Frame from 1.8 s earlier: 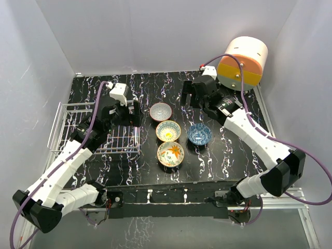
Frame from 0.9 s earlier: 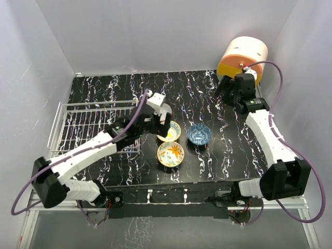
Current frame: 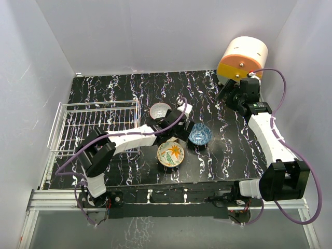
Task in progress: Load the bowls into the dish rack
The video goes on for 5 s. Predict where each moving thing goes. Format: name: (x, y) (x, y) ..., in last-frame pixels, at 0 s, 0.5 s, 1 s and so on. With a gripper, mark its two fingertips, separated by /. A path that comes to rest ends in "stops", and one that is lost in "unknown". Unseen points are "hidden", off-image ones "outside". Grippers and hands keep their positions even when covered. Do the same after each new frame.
yellow patterned bowl: (168, 131) hidden hidden (167, 125) hidden hidden (167, 114) (133, 101) (122, 107) (121, 114) (123, 114)
robot's left gripper: (173, 125)/(187, 133) (173, 127)/(184, 133) (172, 131)/(181, 135) (174, 129)/(180, 132) (175, 126)/(177, 126) (175, 128)/(177, 129) (182, 116)/(184, 117) (141, 93)/(142, 93) (116, 101)/(116, 100) (121, 107)/(121, 106) (122, 105)/(122, 104)

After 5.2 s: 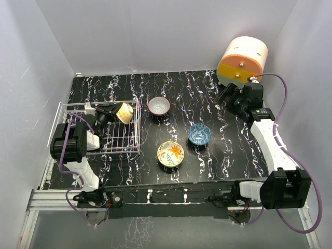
yellow patterned bowl: (123, 113) (121, 113) (121, 114) (119, 116) (110, 120) (110, 120) (110, 120) (110, 120) (110, 120) (109, 119) (96, 122)
robot's left gripper: (122, 104)/(122, 103) (121, 112)/(120, 106) (116, 113)/(119, 103) (107, 118)/(114, 107) (99, 117)/(111, 106) (97, 117)/(112, 110) (97, 117)/(113, 112) (101, 116)/(117, 112) (101, 115)/(114, 112) (101, 113)/(111, 111) (88, 117)/(97, 113)
robot's right gripper: (215, 99)/(230, 109) (215, 100)/(230, 109) (215, 99)/(230, 109) (215, 100)/(229, 109) (215, 101)/(229, 110) (214, 101)/(228, 110) (213, 103)/(227, 112) (213, 104)/(226, 113) stops

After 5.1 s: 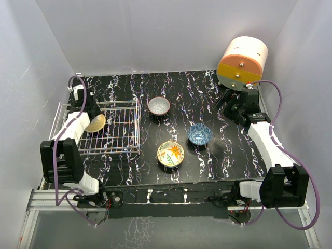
yellow patterned bowl: (94, 122) (83, 122) (79, 122) (79, 122) (79, 122) (79, 122) (79, 122) (76, 120) hidden hidden (76, 120)
robot's left gripper: (85, 117)/(94, 113) (71, 119)/(79, 114) (70, 117)/(77, 111) (68, 117)/(75, 112) (66, 118)/(75, 111) (64, 115)/(78, 105) (77, 117)/(91, 108) (82, 122)/(95, 114) (85, 121)/(100, 112) (126, 106)/(143, 105) (162, 106)/(176, 115)

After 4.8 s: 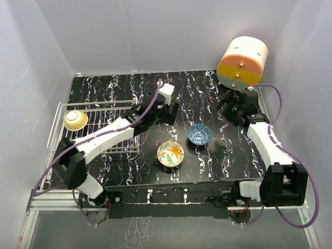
gray bowl with red rim: hidden hidden hidden (159, 106) hidden hidden hidden (116, 99) (105, 116) (102, 123) (104, 125)
robot's left gripper: (158, 108)/(174, 115) (157, 102)/(170, 110) (158, 107)/(171, 114) (159, 111)/(170, 119) (163, 110)/(164, 111) (165, 113)/(167, 114) (159, 91)/(161, 91) (120, 96)/(121, 95) (103, 111)/(103, 110) (100, 115)/(100, 114) (101, 117)/(101, 116)
robot's right gripper: (213, 107)/(226, 117) (214, 105)/(227, 116) (216, 105)/(228, 115) (216, 105)/(228, 116) (216, 106)/(228, 116) (217, 105)/(229, 116) (216, 108)/(229, 119) (214, 109)/(225, 120) (212, 113)/(223, 123) stops

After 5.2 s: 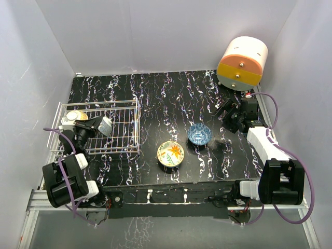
gray bowl with red rim: (104, 126) (102, 129) (99, 127) (98, 128) (96, 129) (94, 130) (94, 130) (94, 130) (94, 130) (93, 132) (88, 138)
robot's left gripper: (102, 118)/(102, 117) (100, 123)/(100, 120) (96, 130)/(97, 121) (89, 129)/(93, 118) (83, 132)/(89, 119) (79, 132)/(86, 118) (84, 116)/(98, 107) (81, 119)/(97, 113) (80, 122)/(96, 118) (77, 127)/(94, 122) (71, 137)/(89, 131)
robot's right gripper: (211, 114)/(222, 124) (211, 114)/(222, 124) (211, 114)/(223, 124) (212, 114)/(223, 124) (211, 115)/(223, 125) (211, 115)/(223, 125) (209, 117)/(220, 127) (208, 120)/(218, 130) stops

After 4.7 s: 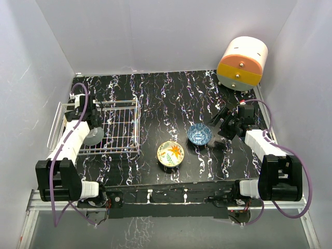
gray bowl with red rim: (92, 135) (84, 140) (84, 140) (84, 140) (80, 140) hidden hidden (71, 141) stops
robot's left gripper: (74, 131)/(92, 126) (69, 138)/(87, 132) (89, 127)/(104, 121) (96, 133)/(110, 127) (88, 138)/(103, 131) (81, 140)/(96, 132) (98, 122)/(113, 116) (161, 119)/(176, 126) (189, 130)/(199, 146) (200, 136)/(206, 154) (199, 135)/(205, 151)
robot's right gripper: (207, 123)/(218, 132) (207, 123)/(218, 132) (208, 123)/(219, 132) (209, 125)/(220, 134) (208, 126)/(220, 135) (208, 126)/(220, 135) (210, 126)/(221, 135) (212, 119)/(223, 129) (214, 115)/(226, 126) (217, 116)/(228, 127) (219, 116)/(231, 127)

